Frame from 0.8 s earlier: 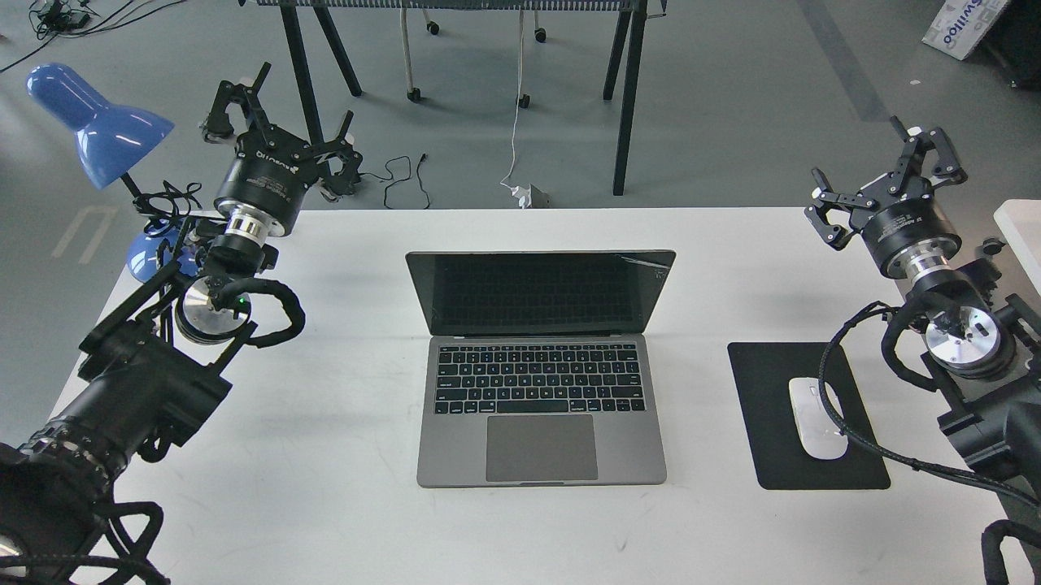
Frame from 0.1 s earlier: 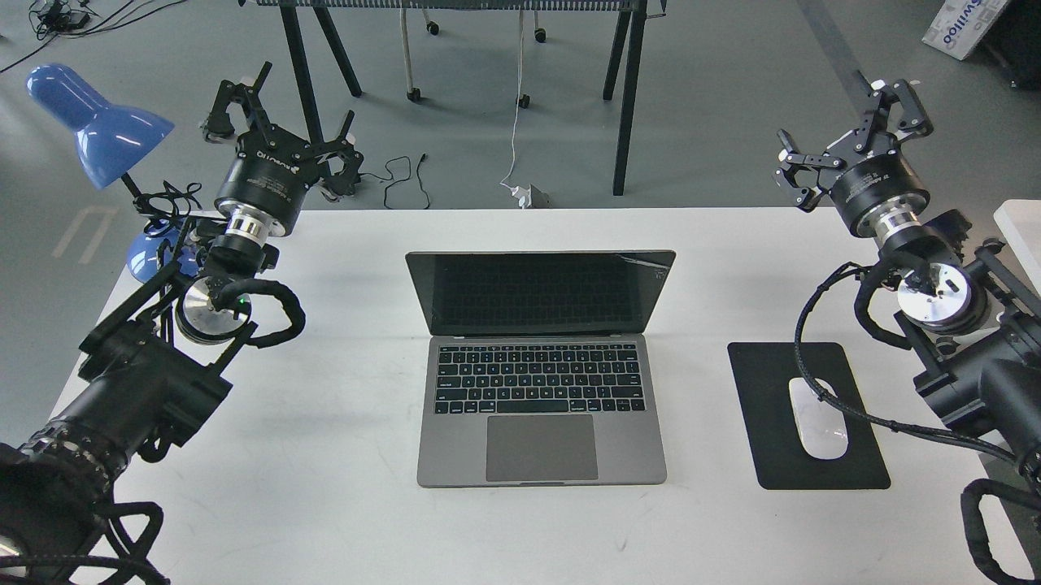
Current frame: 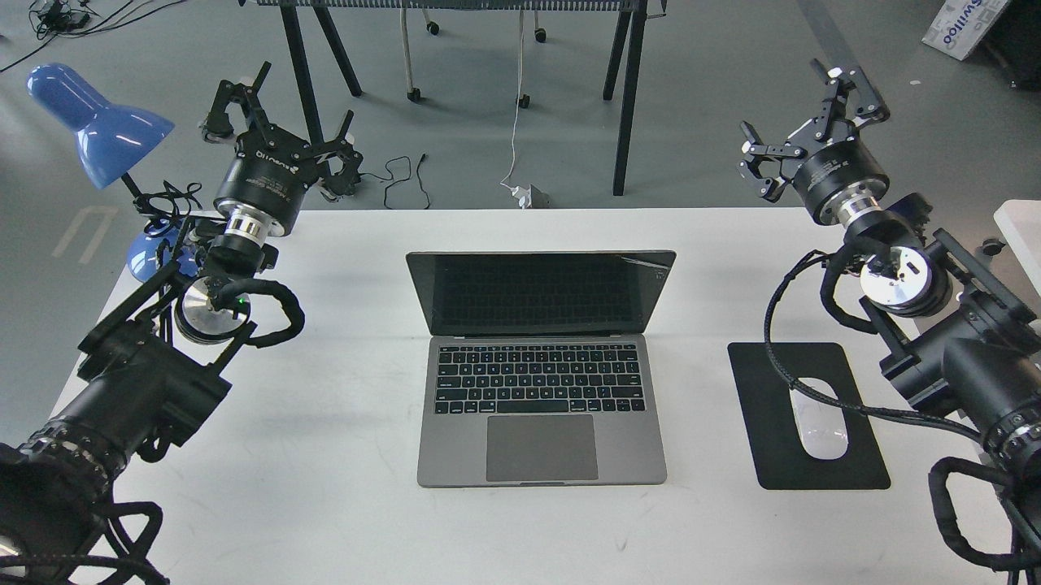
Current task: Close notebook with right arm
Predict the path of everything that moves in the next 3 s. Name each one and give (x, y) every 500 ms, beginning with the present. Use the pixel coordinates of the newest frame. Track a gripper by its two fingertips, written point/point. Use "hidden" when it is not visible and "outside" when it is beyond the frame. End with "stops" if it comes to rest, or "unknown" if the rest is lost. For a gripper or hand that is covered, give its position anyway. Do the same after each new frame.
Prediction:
grey laptop: (542, 369) (542, 375) (542, 389) (542, 407) stops
robot's right gripper: (828, 66)/(761, 122) (688, 102)/(640, 162) (664, 191)/(624, 253) (632, 274)/(611, 337) (613, 339)/(608, 400) (613, 343)/(609, 403) (697, 162)/(663, 227)

